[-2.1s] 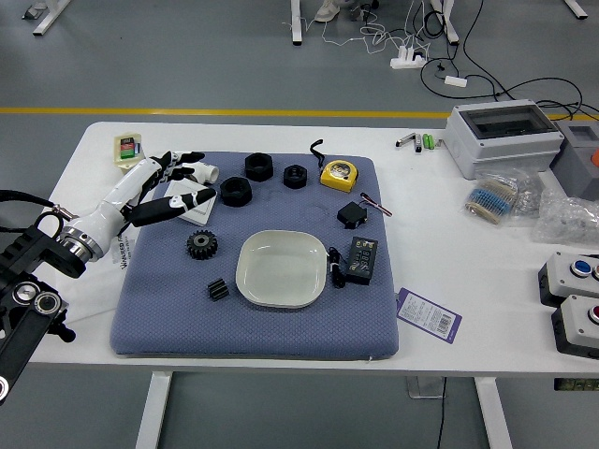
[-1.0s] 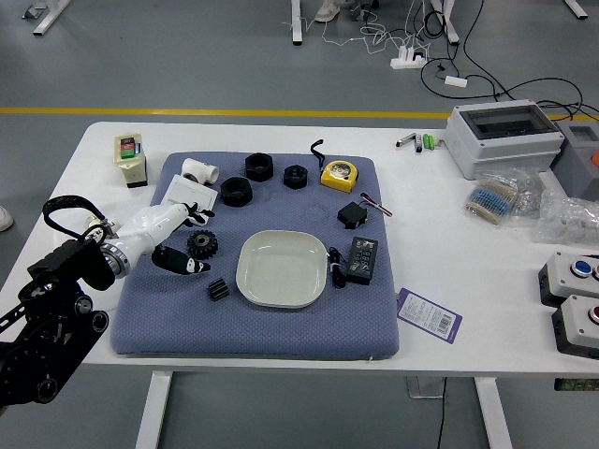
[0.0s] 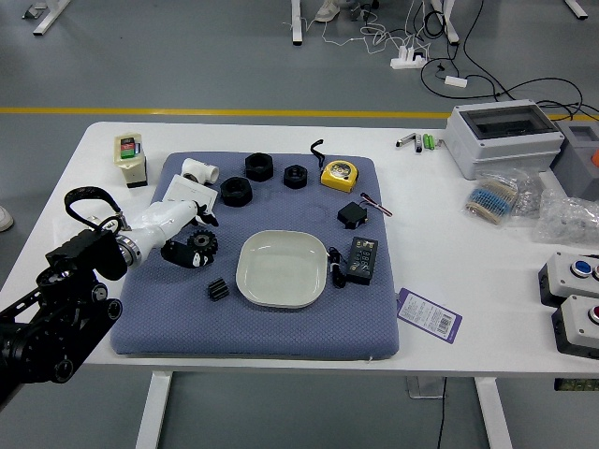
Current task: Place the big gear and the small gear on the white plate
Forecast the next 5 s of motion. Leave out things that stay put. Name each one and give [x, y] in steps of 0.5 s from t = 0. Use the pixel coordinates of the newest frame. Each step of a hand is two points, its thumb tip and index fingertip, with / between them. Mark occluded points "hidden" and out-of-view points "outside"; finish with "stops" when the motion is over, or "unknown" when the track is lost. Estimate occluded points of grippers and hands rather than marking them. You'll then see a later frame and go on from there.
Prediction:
big black gear: [202, 245] [201, 244] [200, 242] [205, 239] [225, 227] [268, 221] [309, 235] [323, 249] [300, 258] [285, 265] [289, 265]
white and black robot hand: [209, 259]/[218, 224] [205, 262]/[209, 230] [203, 258]/[205, 227] [207, 256]/[211, 225] [226, 246]/[232, 211] [265, 242]/[277, 205] [305, 257]/[320, 219] [319, 270]/[334, 233] [298, 277]/[310, 243] [284, 282]/[295, 250] [285, 282]/[299, 240]

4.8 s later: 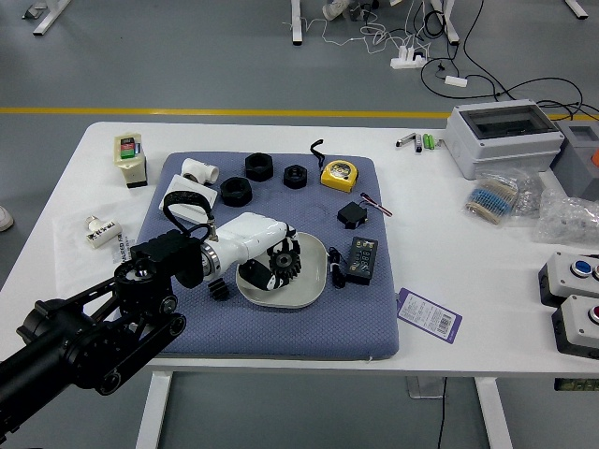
big black gear: [285, 263] [296, 268] stops
small black gear: [218, 289] [218, 289] [218, 289] [218, 289] [218, 289] [218, 289] [219, 285] [214, 275] [218, 255] [255, 240] [268, 268]
white and black robot hand: [284, 281]/[296, 248] [286, 284]/[304, 228] [237, 269]/[253, 211] [227, 289]/[241, 239] [222, 300]/[235, 256] [218, 302]/[228, 268] [219, 300]/[227, 272] [216, 290]/[221, 264] [221, 270]/[225, 244] [259, 253]/[263, 227] [267, 275]/[274, 238]

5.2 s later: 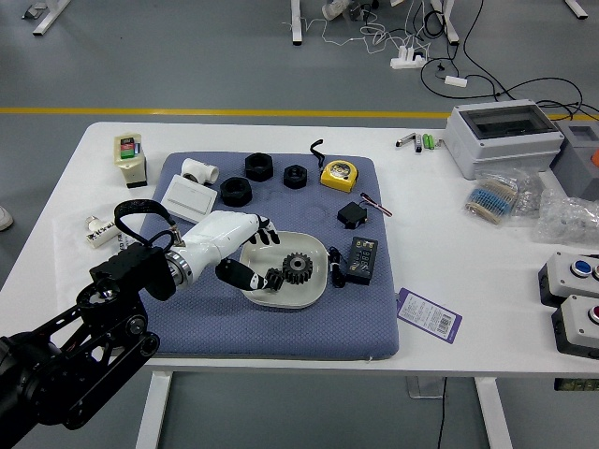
small black gear: [273, 279] [269, 290] stops
white and black robot hand: [270, 283]/[278, 242] [282, 264]/[281, 206] [213, 163]/[197, 133] [92, 111]/[100, 98] [1, 79]/[52, 77] outside [0, 97]/[43, 67] [0, 75]/[44, 71] [0, 85]/[40, 77] [0, 98]/[36, 76] [0, 98]/[32, 73]

